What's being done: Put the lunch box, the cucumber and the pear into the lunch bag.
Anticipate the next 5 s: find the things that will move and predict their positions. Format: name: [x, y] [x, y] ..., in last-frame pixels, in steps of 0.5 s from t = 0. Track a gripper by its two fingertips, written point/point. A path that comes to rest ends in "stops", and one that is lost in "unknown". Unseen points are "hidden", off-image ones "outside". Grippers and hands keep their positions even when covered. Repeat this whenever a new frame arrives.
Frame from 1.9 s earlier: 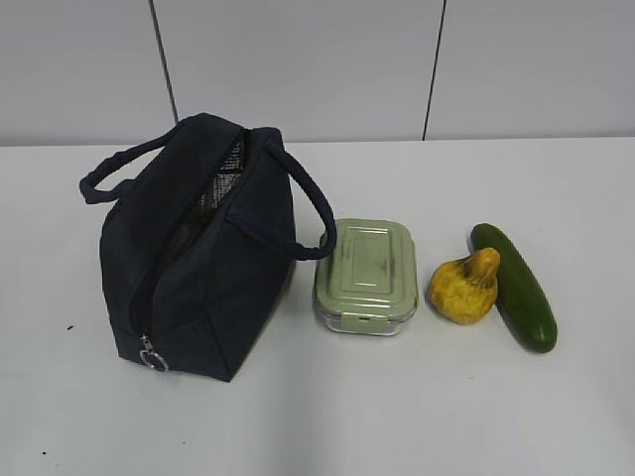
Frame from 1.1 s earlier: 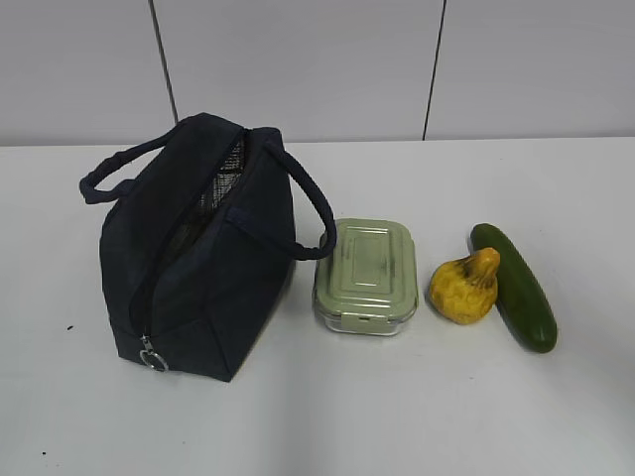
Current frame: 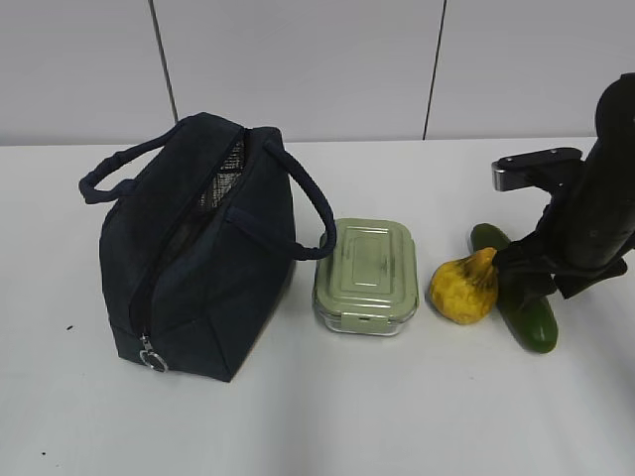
dark blue lunch bag: [200, 248] [200, 248] [200, 248] [200, 248] [200, 248] [200, 248] [201, 248] [205, 246] [208, 245] [210, 243] [211, 239]
green cucumber: [516, 288] [516, 288] [512, 286] [509, 283] [534, 261] [546, 210] [548, 145] [391, 100] [225, 101] [199, 175] [235, 197]
robot's left gripper: outside outside outside outside outside [20, 231]/[52, 233] [107, 229]/[134, 232] [156, 234]/[157, 234] [157, 223]/[158, 223] [158, 223]/[158, 223] [156, 216]/[156, 216]
robot's right gripper: [518, 302]/[558, 291] [508, 314]/[547, 304] [508, 321]/[546, 310] [515, 317]/[546, 308] [537, 295]/[570, 285] [549, 250]/[585, 241] [555, 182]/[593, 175] [400, 149]/[434, 148] [187, 141]/[229, 152] [190, 223]/[227, 226] [223, 243]/[267, 241]

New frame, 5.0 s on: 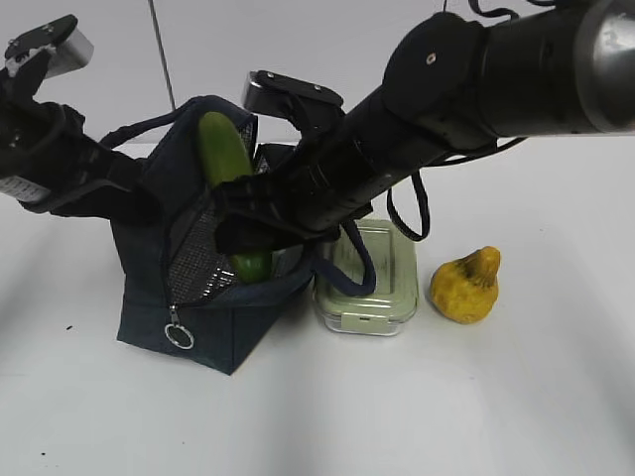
yellow pear: [464, 288] [464, 288] [464, 288] [464, 288] [462, 288] [473, 222] [354, 223] [240, 224] [243, 231] stops
green cucumber: [235, 197] [241, 248] [241, 250] [241, 250] [241, 250] [241, 250] hidden hidden hidden hidden hidden
robot's right gripper: [223, 243]/[267, 241] [213, 190]/[272, 184] [447, 160]/[503, 147] [469, 263]/[520, 248] [464, 275]/[495, 265] [479, 199]/[492, 196] [258, 126]/[270, 124] [242, 191]/[277, 182] [306, 80]/[352, 79] [409, 221]/[445, 239] [387, 263]/[420, 286]

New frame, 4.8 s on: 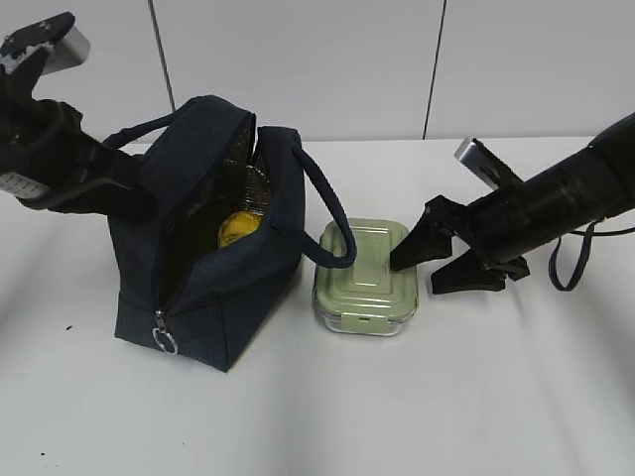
dark blue lunch bag: [207, 236] [207, 236] [207, 236] [207, 236] [211, 236] [214, 235] [209, 237] [201, 241] [206, 240] [215, 237] [247, 238]
green-lidded lunch box: [365, 277] [362, 276] [378, 249] [422, 183] [358, 192] [290, 205] [232, 229] [207, 253] [214, 254] [223, 249] [253, 250]
yellow pear: [245, 235] [245, 235] [245, 235] [245, 235] hidden hidden hidden [250, 238] [250, 226] [258, 220] [262, 216]
robot's left gripper: [153, 211]/[153, 211] [153, 211]/[153, 211] [153, 211]/[153, 211] [153, 211]/[153, 211] [153, 210]/[153, 210] [153, 210]/[153, 210] [154, 210]/[154, 210] [153, 211]/[154, 211] [154, 211]/[154, 211] [154, 210]/[154, 210] [217, 178]/[217, 179]
robot's right gripper: [396, 263]/[431, 284] [382, 263]/[410, 285] [389, 261]/[406, 276] [448, 169]/[465, 183] [323, 62]/[341, 82] [279, 166]/[305, 172] [220, 213]/[250, 218] [187, 200]/[235, 199] [255, 150]/[302, 138] [276, 199]/[283, 197] [340, 160]/[340, 160]

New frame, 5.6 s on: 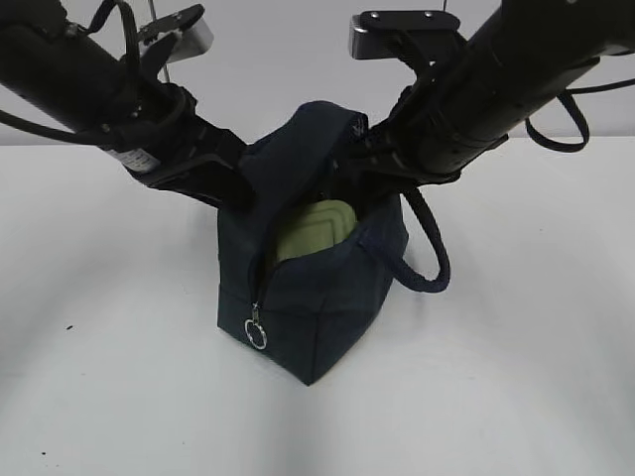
robot's left gripper: [237, 202]/[252, 203] [169, 171]/[198, 177] [93, 225]/[125, 240] [83, 237]/[116, 250] [85, 239]/[119, 250] [86, 239]/[119, 250] [86, 239]/[119, 249] [86, 239]/[119, 249] [91, 246]/[124, 257] [144, 240]/[170, 260] [185, 275]/[201, 299]
robot's right gripper: [363, 190]/[389, 184] [386, 161]/[440, 141] [350, 336]/[395, 293] [302, 405]/[341, 363] [246, 384]/[285, 353] [233, 368]/[268, 345] [244, 354]/[266, 342] [258, 342]/[261, 340] [264, 330]/[264, 329] [251, 297]/[252, 296] [232, 269]/[232, 269]

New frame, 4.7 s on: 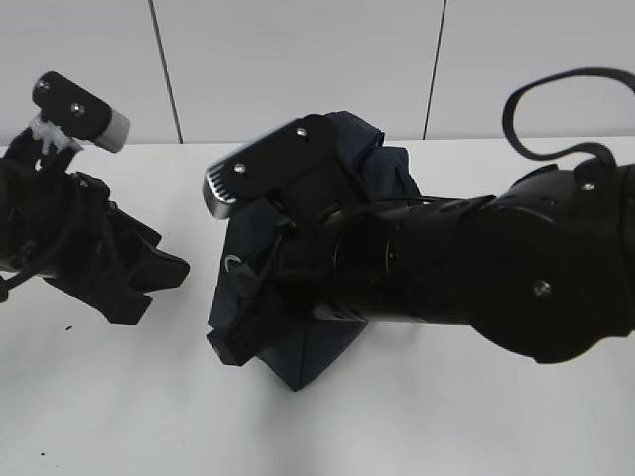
dark blue lunch bag: [313, 250] [309, 255] [307, 261] [305, 269] [303, 278] [290, 291] [282, 297] [280, 298] [280, 282] [284, 251] [286, 254]
robot's left gripper: [165, 252]/[185, 274] [197, 268]/[212, 293] [234, 288]/[235, 290] [241, 290]/[241, 290] [218, 339]/[219, 339] [166, 285]/[181, 305] [203, 121]/[230, 132] [278, 148]/[304, 156] [302, 180]/[304, 181] [275, 119]/[289, 121] [126, 152]/[159, 162]
robot's right gripper: [237, 279]/[238, 279] [235, 260]/[236, 260] [242, 255]/[243, 254] [300, 157]/[301, 157] [371, 131]/[371, 131] [387, 151]/[388, 151] [386, 152]/[386, 152] [384, 152]/[385, 152] [394, 148]/[394, 148] [422, 178]/[436, 179] [404, 151]/[449, 150]

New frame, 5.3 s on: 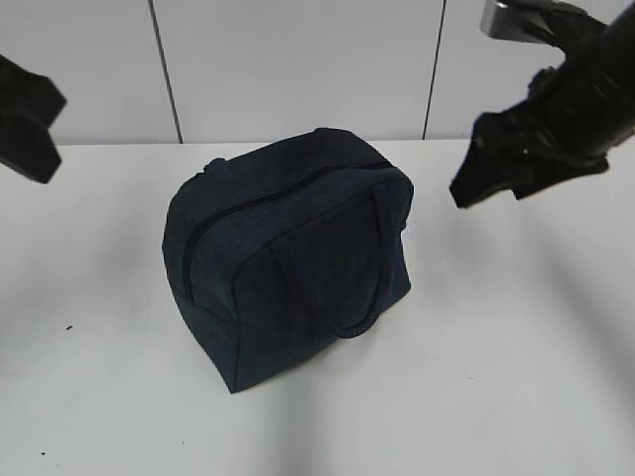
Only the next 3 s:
robot's left gripper: outside/[39, 170] outside outside outside stops
robot's right gripper: [463, 201]/[512, 194] outside outside outside stops

